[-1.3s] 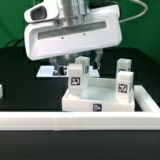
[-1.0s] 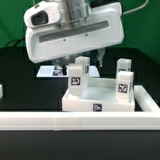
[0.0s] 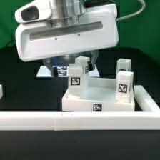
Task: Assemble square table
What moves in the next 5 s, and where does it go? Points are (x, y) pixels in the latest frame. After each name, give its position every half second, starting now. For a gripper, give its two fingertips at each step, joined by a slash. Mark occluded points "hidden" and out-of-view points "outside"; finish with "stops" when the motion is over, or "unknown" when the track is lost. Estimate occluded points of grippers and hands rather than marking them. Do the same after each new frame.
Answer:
white table leg: (75, 81) (76, 81) (77, 82) (78, 82) (81, 83) (82, 83) (83, 84) (84, 84) (84, 84) (82, 84) (81, 84)
white square tabletop: (100, 97) (101, 97) (103, 96) (104, 96) (106, 96) (107, 97) stops
white table leg: (124, 87) (126, 86) (128, 85) (130, 85) (133, 85) (134, 86) (135, 86) stops
gripper: (57, 77)/(87, 71) (63, 77)/(83, 74) (68, 77)/(81, 75) (70, 77)/(83, 76) (73, 77)/(84, 78) (74, 76)/(82, 79) (76, 76)/(80, 79) (83, 75)/(83, 79) (81, 74)/(85, 82) (74, 76)/(92, 81) (70, 78)/(96, 79)

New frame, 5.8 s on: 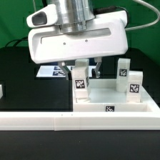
white table leg: (135, 87) (135, 87) (136, 88) (136, 88) (134, 89) (132, 90) (134, 90) stops
white table leg: (123, 75) (124, 76) (124, 76) (124, 76) (125, 77) stops
gripper: (71, 80)/(94, 77) (74, 79)/(87, 78) (74, 79)/(86, 80) (80, 79)/(88, 80) (81, 79)/(85, 81) (81, 79)/(83, 81) (77, 78)/(86, 82) (70, 79)/(90, 81) (70, 82)/(98, 80) (67, 83)/(97, 80) (70, 82)/(90, 80)

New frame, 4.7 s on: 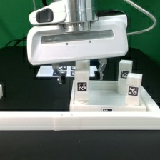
gripper: (66, 83)/(94, 80) (73, 82)/(87, 81) (73, 82)/(86, 81) (73, 82)/(84, 83) (77, 81)/(81, 83) (75, 81)/(84, 83) (65, 82)/(89, 84) (66, 84)/(96, 83) (65, 84)/(95, 81) (73, 83)/(86, 81) (74, 83)/(87, 82)

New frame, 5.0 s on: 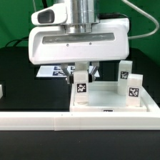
white table leg: (81, 88) (83, 88) stops
gripper: (74, 83)/(87, 82) (76, 83)/(88, 83) (82, 82)/(89, 84) (82, 81)/(91, 85) (74, 82)/(100, 84) (70, 83)/(99, 82) (69, 84)/(98, 81) (76, 83)/(89, 82) (77, 83)/(90, 82) (79, 82)/(91, 83) (81, 82)/(89, 84)

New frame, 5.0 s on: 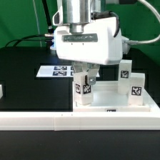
white table leg: (137, 89) (133, 90) (133, 90) (133, 90) (133, 90) (132, 90) (132, 90) (134, 89) (135, 88) (136, 89) (133, 90)
white table leg: (125, 77) (126, 78) (126, 78) (126, 78) (126, 78) (125, 78) (124, 78) (121, 77) (121, 76) (125, 77) (125, 78)
white table leg: (83, 78) (83, 77) (83, 77) (83, 77) (83, 77) (83, 77) (82, 77) (79, 78) (79, 78) (82, 77) (82, 77)
gripper: (81, 82)/(89, 84) (77, 81)/(93, 85) (70, 84)/(98, 86) (69, 85)/(99, 85) (68, 85)/(98, 84) (72, 84)/(90, 83) (74, 84)/(88, 83) (76, 84)/(90, 84) (76, 83)/(86, 85) (78, 83)/(84, 85) (71, 82)/(91, 86)

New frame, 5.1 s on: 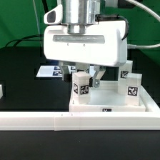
white table leg: (133, 90) (133, 90) (133, 90) (133, 90) (131, 90) (132, 90) (134, 89) (136, 88) (135, 87) (134, 89) (134, 90)
gripper: (68, 82)/(91, 86) (65, 83)/(94, 86) (66, 83)/(96, 85) (67, 83)/(96, 82) (72, 83)/(91, 83) (75, 82)/(88, 83) (75, 83)/(88, 84) (76, 83)/(87, 85) (76, 82)/(82, 84) (76, 82)/(80, 85) (72, 81)/(89, 86)

